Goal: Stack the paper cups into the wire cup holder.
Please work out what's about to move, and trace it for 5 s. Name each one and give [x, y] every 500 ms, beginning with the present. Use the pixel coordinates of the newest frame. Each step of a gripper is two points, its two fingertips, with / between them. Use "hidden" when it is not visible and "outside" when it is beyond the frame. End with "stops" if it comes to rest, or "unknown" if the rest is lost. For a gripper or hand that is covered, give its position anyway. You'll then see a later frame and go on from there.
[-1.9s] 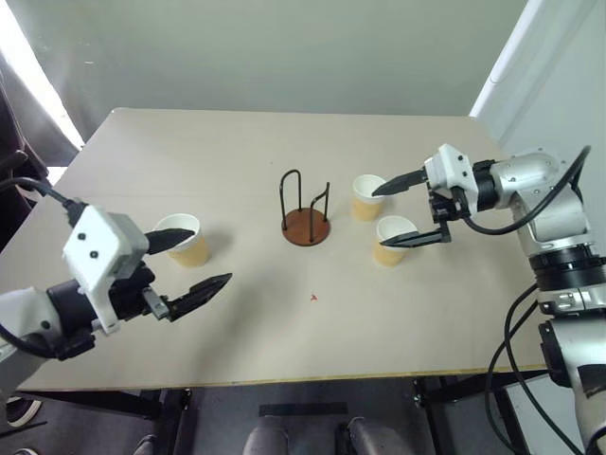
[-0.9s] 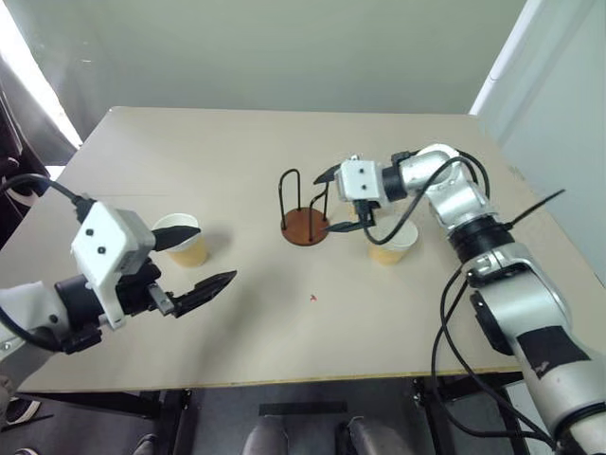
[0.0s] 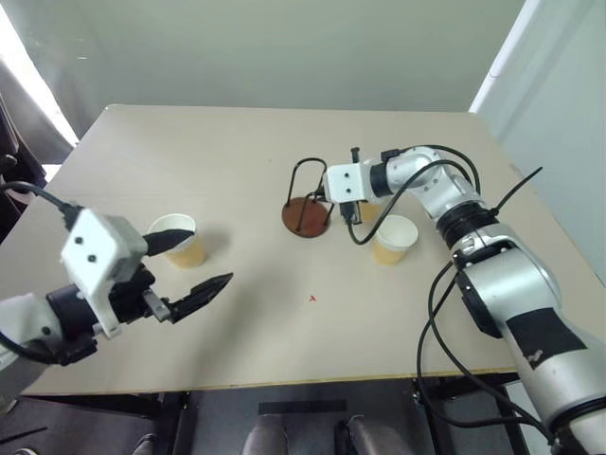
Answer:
wire cup holder with wooden base: [309, 201] [313, 239] [317, 278] [305, 287] [304, 282] [301, 286] [298, 289] stops
tan paper cup: [394, 240] [391, 240] [388, 240] [388, 240] [388, 239] [384, 238] [380, 238] [381, 239] [371, 217] [329, 226] [304, 255]
tan paper cup: [368, 196] [365, 197] [362, 197] [361, 197] [362, 196] [357, 196] [353, 196] stops
tan paper cup: [179, 242] [176, 242] [173, 243] [172, 244] [172, 244] [168, 246] [163, 249] stops
left gripper: [195, 232]/[233, 274] [181, 244]/[218, 289] [167, 257]/[202, 303] [172, 264]/[204, 312] [183, 268]/[213, 316] [192, 261]/[220, 309] [201, 253]/[227, 301] [195, 256]/[222, 306] [193, 257]/[221, 306] [200, 258]/[227, 306] [203, 260]/[230, 308]
right gripper: [315, 192]/[316, 198] [324, 225]/[325, 230] [332, 258]/[334, 263] [321, 269]/[324, 274] [318, 270]/[323, 276] [353, 247]/[365, 271] [387, 224]/[408, 265] [383, 237]/[392, 261] [386, 222]/[383, 237] [350, 232]/[346, 246] [327, 215]/[327, 241]

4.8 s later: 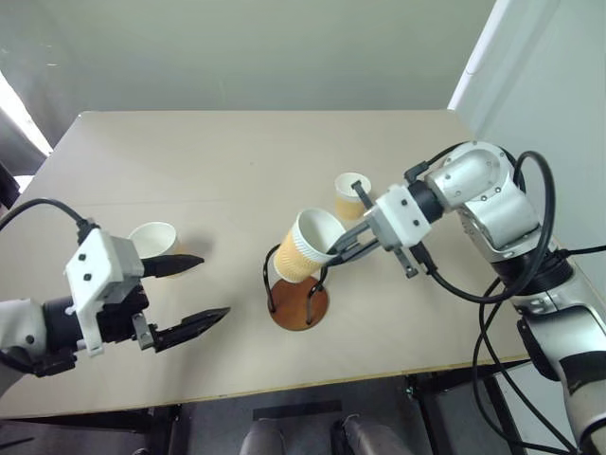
wire cup holder with wooden base: [296, 290] [295, 289] [294, 289] [294, 289] [294, 289] [295, 290] [290, 292] [278, 295] stops
tan paper cup: [309, 246] [298, 269] [294, 278] [294, 278] [294, 278] [294, 278] [289, 281] [278, 285] [276, 286] stops
tan paper cup: [351, 195] [350, 195] [349, 195] [349, 195] [349, 194] [343, 189] [328, 208] [309, 237] [290, 237] [280, 253] [279, 264]
tan paper cup: [159, 249] [157, 249] [156, 249] [156, 249] [155, 249] [156, 250] [154, 252] [149, 255] stops
left gripper: [205, 260]/[231, 308] [201, 261]/[228, 309] [198, 262]/[226, 310] [194, 263]/[225, 311] [191, 264]/[223, 312] [190, 266]/[222, 313] [193, 267]/[223, 315] [198, 266]/[227, 314] [199, 266]/[228, 313] [199, 268]/[229, 315] [190, 261]/[220, 308]
right gripper: [327, 252]/[325, 265] [327, 160]/[331, 204] [331, 138]/[336, 184] [338, 162]/[341, 192] [345, 186]/[346, 200] [349, 191]/[347, 204] [348, 211]/[345, 224] [329, 241]/[328, 254] [311, 242]/[310, 256] [296, 252]/[302, 266] [289, 237]/[311, 272]

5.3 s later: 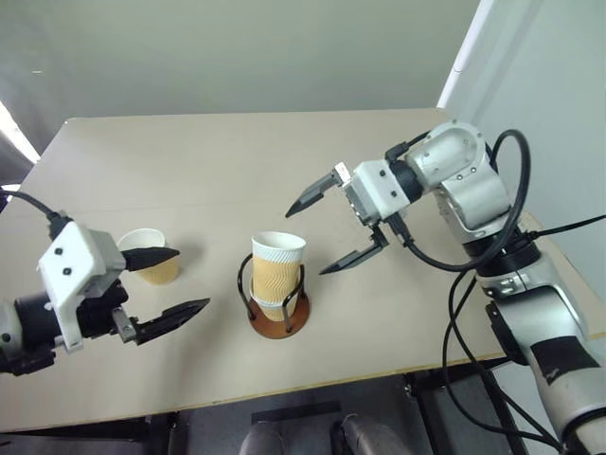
tan paper cup: [276, 267] [276, 267] [273, 282] [273, 287] [274, 288] [276, 287] [277, 287] [276, 288] [277, 285] [279, 282] [279, 279]
tan paper cup: [149, 256] [149, 256] [148, 257] [147, 257] [148, 257] [151, 256] [178, 210] [292, 196] [281, 226] [276, 247] [269, 253]
left gripper: [180, 252]/[210, 299] [186, 255]/[216, 301] [188, 252]/[217, 298] [161, 240]/[188, 285] [150, 243]/[170, 282] [154, 256]/[166, 277] [180, 217]/[190, 226] [280, 201]/[290, 218] [271, 231]/[278, 247] [264, 253]/[270, 268] [258, 258]/[263, 274]
right gripper: [285, 217]/[319, 274] [283, 242]/[316, 293] [277, 247]/[316, 298] [330, 222]/[366, 282] [371, 203]/[392, 263] [378, 202]/[392, 261] [393, 193]/[401, 250] [419, 180]/[420, 239] [429, 186]/[428, 244] [434, 189]/[431, 247] [435, 191]/[431, 249]

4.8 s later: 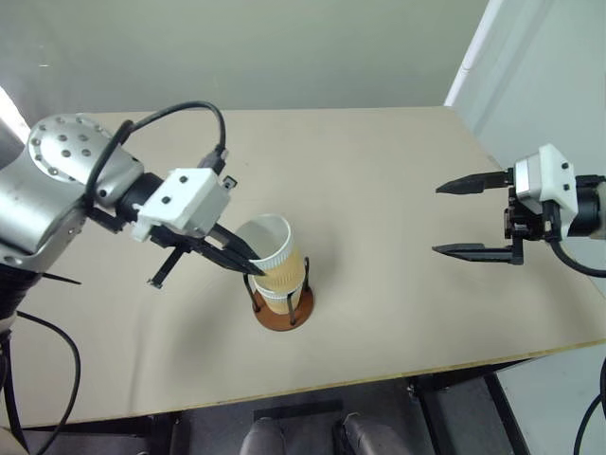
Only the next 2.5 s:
tan paper cup: [272, 253] [266, 252] [265, 252] [270, 265] [266, 273] [267, 274]
left gripper: [259, 259]/[265, 275] [255, 257]/[261, 273] [255, 256]/[262, 271] [268, 249]/[258, 282] [248, 228]/[239, 278] [183, 254]/[194, 307]
right gripper: [436, 191]/[432, 248] [434, 192]/[430, 249] [434, 189]/[440, 256] [433, 188]/[439, 258] [421, 193]/[427, 254] [403, 217]/[414, 268]

